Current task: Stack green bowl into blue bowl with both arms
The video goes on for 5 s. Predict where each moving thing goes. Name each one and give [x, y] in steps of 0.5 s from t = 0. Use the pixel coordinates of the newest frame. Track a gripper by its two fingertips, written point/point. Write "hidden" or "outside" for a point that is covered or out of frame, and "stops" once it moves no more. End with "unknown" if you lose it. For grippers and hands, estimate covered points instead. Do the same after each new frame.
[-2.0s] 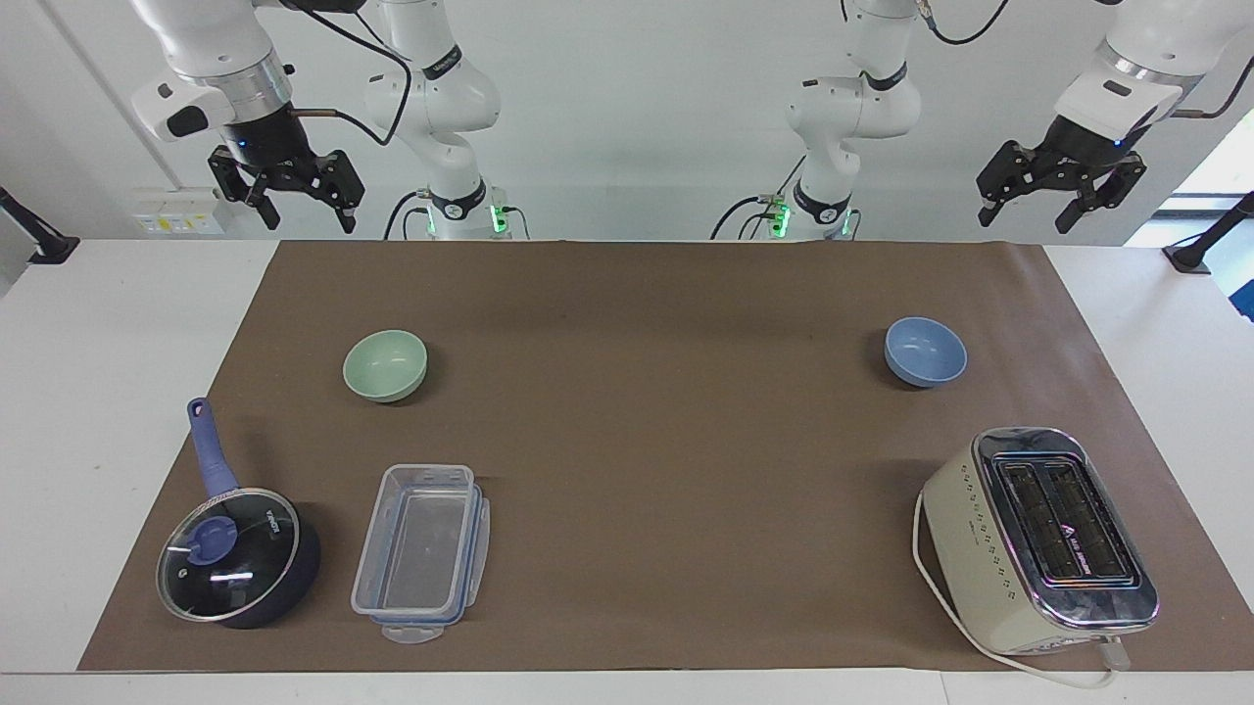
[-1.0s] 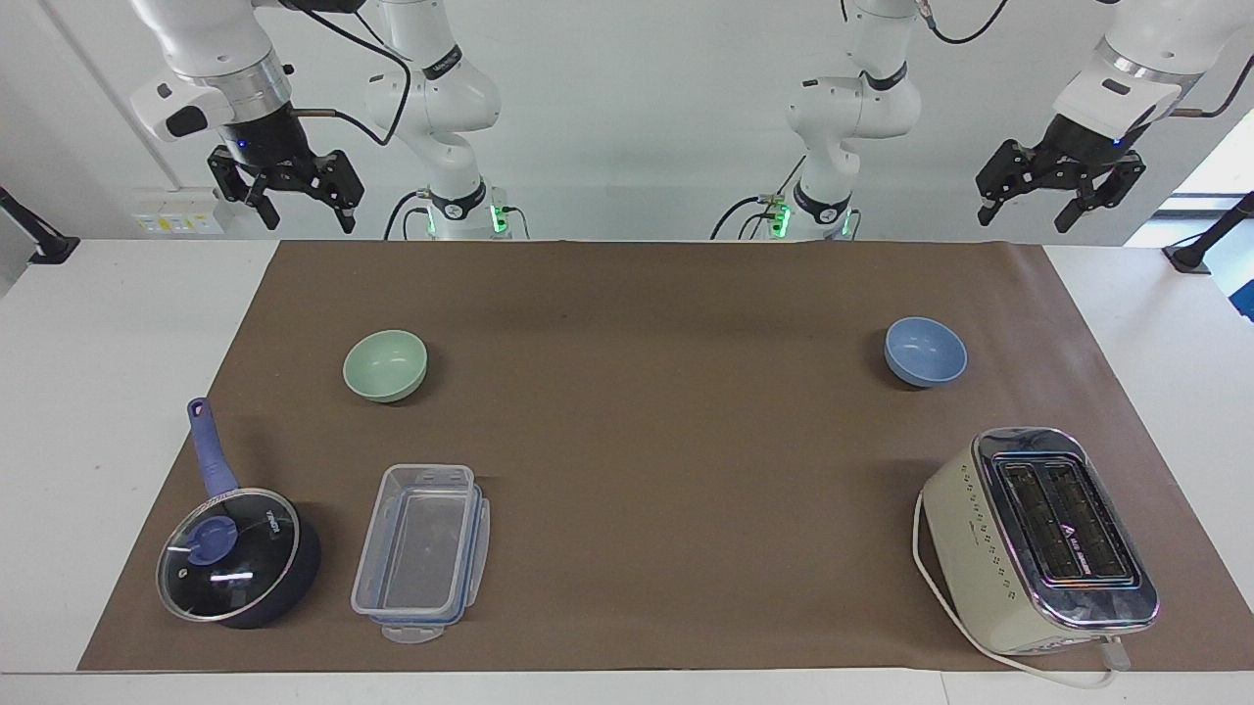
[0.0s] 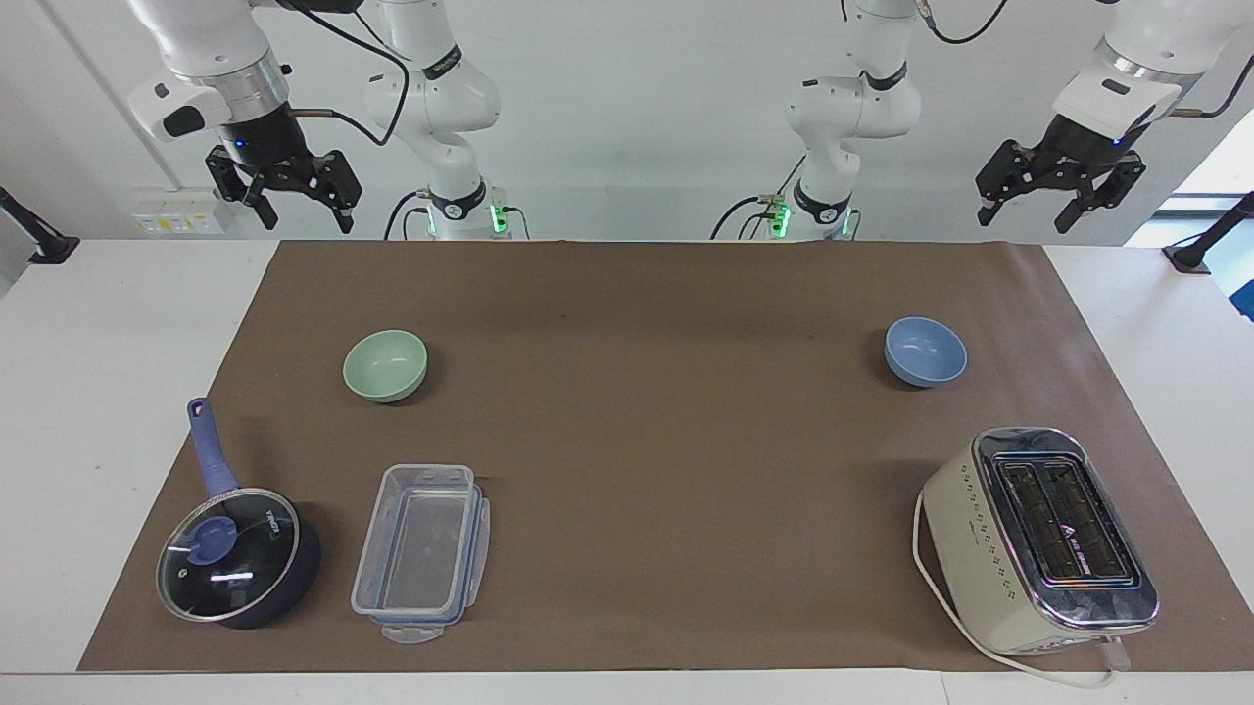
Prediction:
robot's left gripper: [988, 221]/[1060, 226] [988, 221]/[1060, 226] [988, 221]/[1060, 227] [988, 221]/[1060, 227] [988, 221]/[1059, 227] [988, 221]/[1059, 227] [983, 222]/[1053, 228] [989, 236]/[1053, 240] [974, 299]/[1033, 304] [970, 332]/[1026, 336] [953, 352]/[1004, 355]

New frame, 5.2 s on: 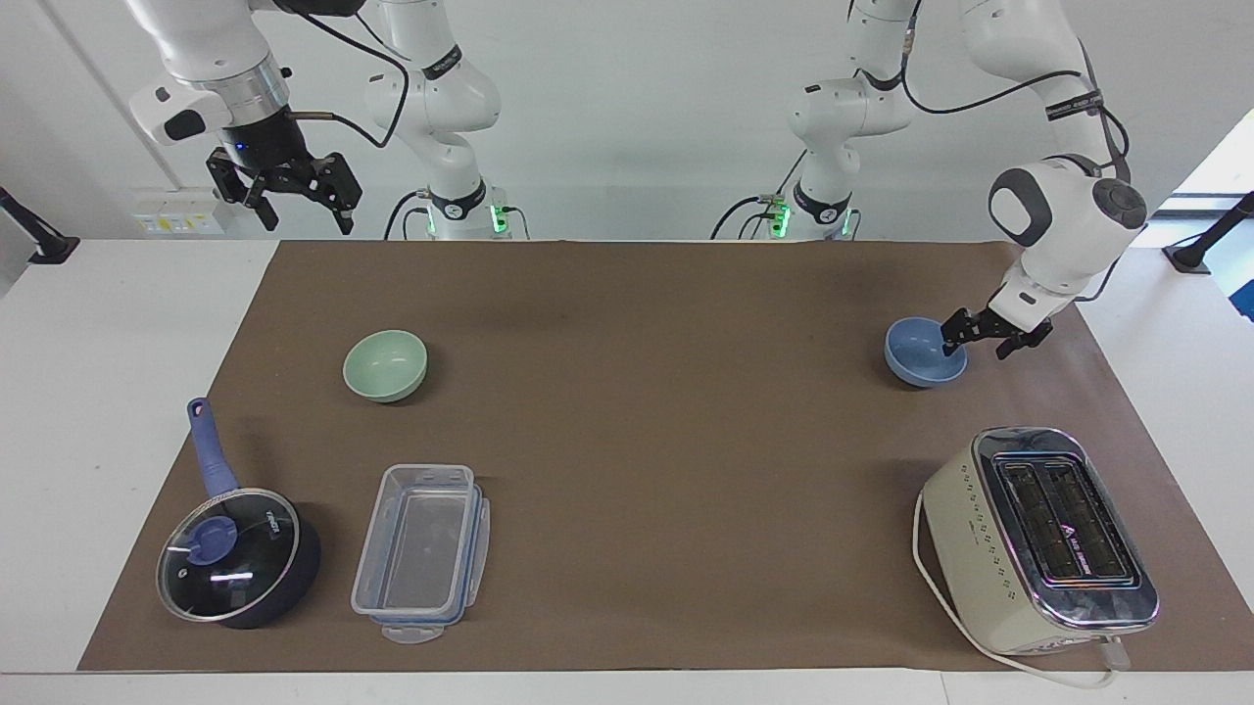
green bowl: [384, 366] [384, 366] [384, 366] [384, 366] [384, 366] [384, 366] [384, 366] [384, 366] [383, 362] [387, 352] [413, 336]
blue bowl: [925, 352] [925, 352] [925, 354] [925, 355] [885, 346] [778, 335] [735, 337] [676, 349] stops
robot's left gripper: [947, 354]/[995, 356] [951, 359]/[974, 360] [961, 360]/[963, 360] [958, 357]/[960, 357] [903, 344]/[906, 344] [801, 338]/[803, 339] [719, 345]/[721, 345] [710, 350]/[712, 350] [701, 350]/[724, 351] [716, 345]/[768, 347] [837, 297]/[898, 303]
robot's right gripper: [276, 225]/[346, 229] [277, 226]/[347, 230] [279, 226]/[349, 229] [285, 244]/[355, 244] [285, 295]/[353, 289] [300, 354]/[359, 343] [307, 371]/[361, 361] [317, 368]/[367, 359] [346, 368]/[354, 367] [347, 362]/[350, 361] [371, 351]/[374, 350]

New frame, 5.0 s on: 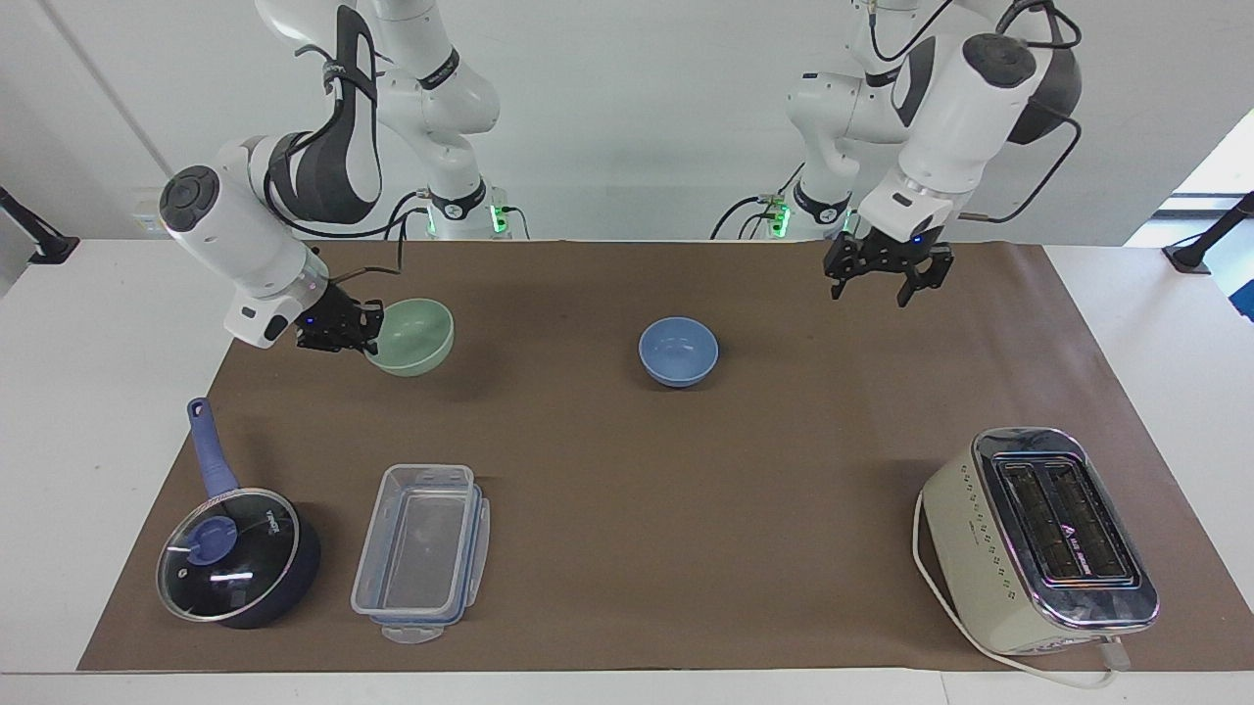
green bowl: [410, 337] [498, 327] [614, 317] [659, 314] [688, 339] [685, 342] [683, 346] stops
robot's left gripper: [833, 299]/[893, 305] [962, 232]/[1033, 241] [983, 226]/[1057, 234] [985, 231]/[1059, 239] [974, 235]/[1048, 244] [966, 236]/[1038, 245] stops
robot's right gripper: [369, 351]/[372, 350] [455, 340]/[458, 339] [567, 325]/[570, 324] [647, 329]/[650, 329] [646, 343]/[648, 343] [643, 346]/[646, 346] [643, 350]/[646, 349] [642, 351]/[645, 350] [632, 348]/[660, 345] [586, 334]/[642, 330] [477, 331]/[537, 337]

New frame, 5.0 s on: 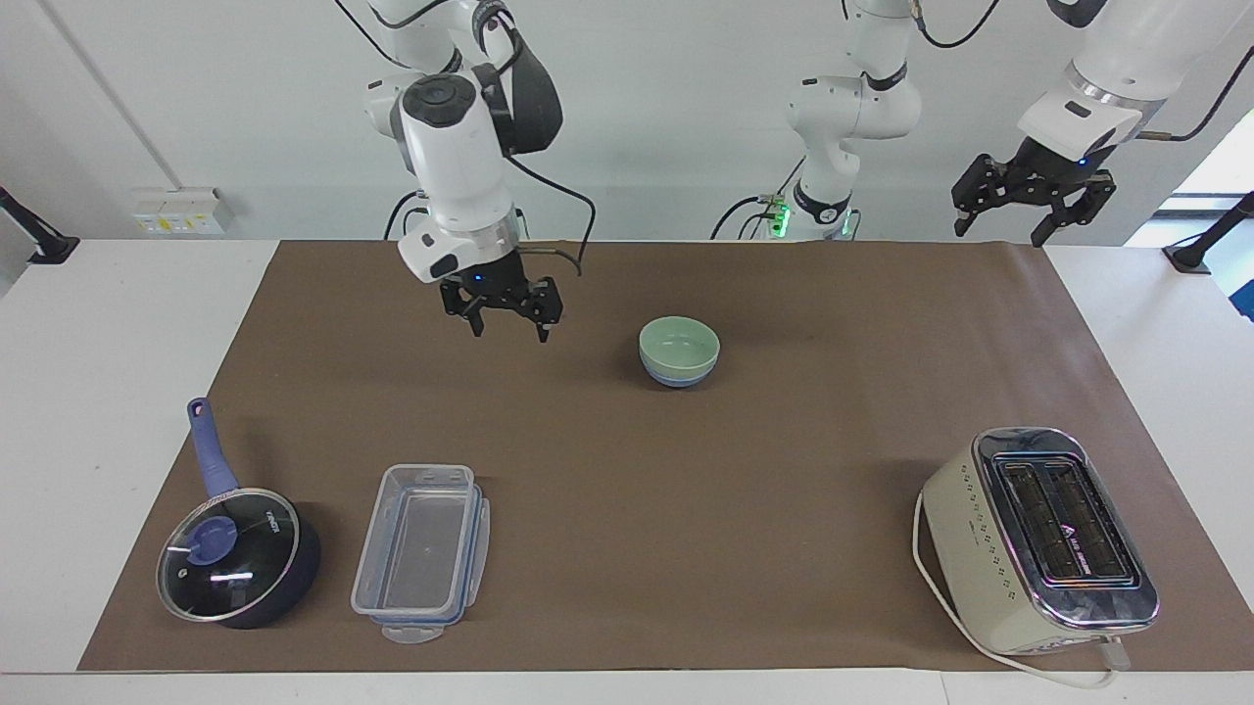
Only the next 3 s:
robot's right gripper: [482, 332]/[541, 337] [403, 273]/[466, 282] [322, 217]/[386, 229] [257, 202]/[324, 211] [266, 208]/[331, 218] stops

